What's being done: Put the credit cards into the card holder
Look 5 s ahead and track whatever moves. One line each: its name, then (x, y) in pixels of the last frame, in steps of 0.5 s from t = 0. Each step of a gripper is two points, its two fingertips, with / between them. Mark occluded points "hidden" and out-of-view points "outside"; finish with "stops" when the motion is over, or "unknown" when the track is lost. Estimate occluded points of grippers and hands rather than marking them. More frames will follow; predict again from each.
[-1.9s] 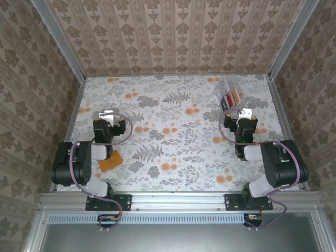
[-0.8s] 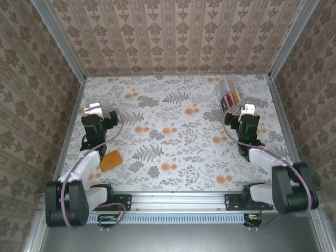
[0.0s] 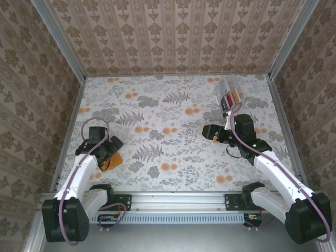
orange card holder: (110, 161) (116, 159) (140, 150) (154, 145) (154, 146) (155, 148) (156, 150) (156, 152) (158, 154) (160, 155) (163, 156)
robot's left gripper: (104, 159)/(118, 145) (115, 159)/(129, 147) (151, 145)/(163, 134) (141, 127)/(154, 119) (148, 136)/(160, 130) (150, 145)/(162, 141) (149, 150)/(161, 145) (143, 146)/(155, 140) (152, 149)/(163, 144) (155, 150)/(164, 145) (156, 152)/(163, 148)
robot's right gripper: (203, 129)/(215, 132) (198, 136)/(210, 139) (192, 141)/(201, 143) (179, 146)/(185, 147) (172, 147)/(179, 148) (172, 147)/(178, 148) (170, 147)/(176, 148) (166, 154)/(172, 155) (164, 154)/(169, 155) (168, 154)/(172, 155) (170, 154)/(172, 155)

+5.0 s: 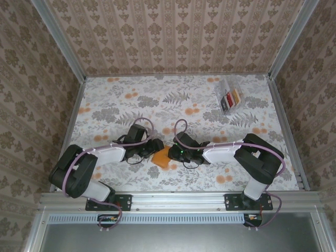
robot's left gripper: (156, 152)/(163, 147) (157, 155)/(163, 152) (159, 153)/(162, 151) (161, 153)/(162, 153) (162, 153)/(162, 153) (161, 154)/(162, 154) (160, 153)/(161, 153) (160, 152)/(160, 152) (159, 151)/(160, 151) (159, 150)/(166, 147) (152, 138)/(162, 134)
robot's right gripper: (170, 154)/(172, 155) (171, 153)/(174, 154) (171, 153)/(174, 154) (171, 152)/(175, 153) (168, 151)/(172, 152) (166, 153)/(173, 154) (174, 156)/(175, 156) (180, 154)/(183, 154) (184, 156)/(187, 156) (211, 121)/(219, 124) (241, 86)/(250, 93)

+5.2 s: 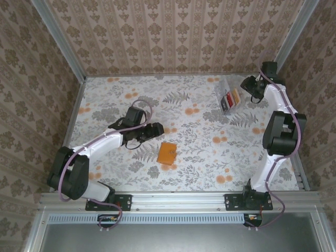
clear plastic card stand: (229, 96) (229, 96) (229, 96) (218, 100) (203, 106) (188, 113) (186, 114) (186, 114) (187, 113) (187, 112) (188, 111)
black credit card: (224, 104) (224, 104) (223, 104) (213, 109) (198, 116) (184, 123) (182, 124) (182, 124) (182, 124) hidden hidden
robot's left gripper: (152, 136)/(162, 132) (153, 135)/(163, 131) (154, 136)/(164, 132) (154, 136)/(164, 132) (154, 135)/(164, 131) (154, 135)/(164, 131) (152, 133)/(162, 129) (139, 133)/(149, 127) (135, 135)/(145, 129) stops
robot's right gripper: (244, 86)/(250, 91) (240, 91)/(245, 95) (239, 94)/(242, 95) (235, 97)/(236, 98) (215, 107)/(216, 107) (197, 113)/(199, 113) (193, 108)/(200, 107) (176, 121)/(181, 119) (180, 123)/(185, 120) (181, 124)/(186, 120) (184, 121)/(188, 117)

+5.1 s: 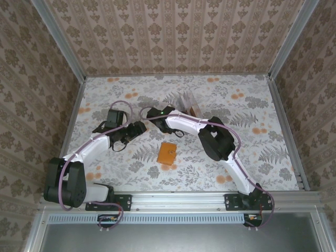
robot's right gripper: (184, 122)/(188, 117) (186, 122)/(189, 118) (188, 122)/(191, 118) (188, 121)/(192, 117) (189, 120)/(193, 116) (190, 118)/(193, 115) (191, 117)/(192, 116) (192, 118)/(193, 117) (192, 118)/(193, 118) (185, 121)/(187, 120) (184, 122)/(188, 121)

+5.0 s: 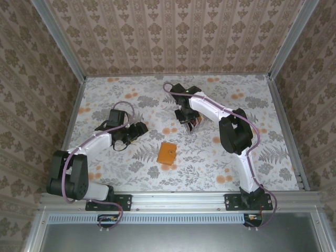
clear plastic card stand: (191, 112) (191, 112) (191, 112) (191, 111) (191, 111) (192, 111) (192, 110) (193, 109) stops
robot's right gripper: (184, 122)/(188, 121) (186, 121)/(189, 120) (187, 117)/(191, 115) (184, 119)/(189, 115) (186, 120)/(191, 116) (187, 120)/(192, 115) (188, 122)/(193, 117) (190, 120)/(194, 116) (191, 119)/(194, 116) stops

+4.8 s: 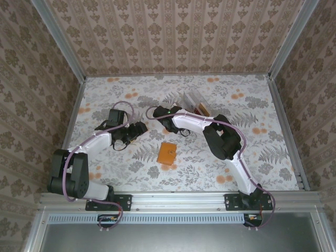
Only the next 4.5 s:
black credit card: hidden hidden hidden (197, 120) (197, 122) (188, 127) (182, 131) (173, 128) (171, 123) (171, 120)
robot's left gripper: (136, 137)/(145, 130) (136, 137)/(145, 131) (136, 138)/(146, 131) (136, 138)/(146, 131) (138, 136)/(148, 129) (147, 127)/(155, 121) (150, 128)/(158, 121) (154, 127)/(162, 120) (160, 122)/(165, 116) (166, 118)/(167, 118)
robot's right gripper: (192, 117)/(193, 116) (192, 117)/(194, 115) (193, 117)/(193, 116) (192, 115)/(193, 115) (195, 114)/(195, 114) (191, 122)/(191, 122) (188, 126)/(188, 127) (174, 126)/(174, 126) (176, 121)/(176, 121) (174, 116)/(174, 116)

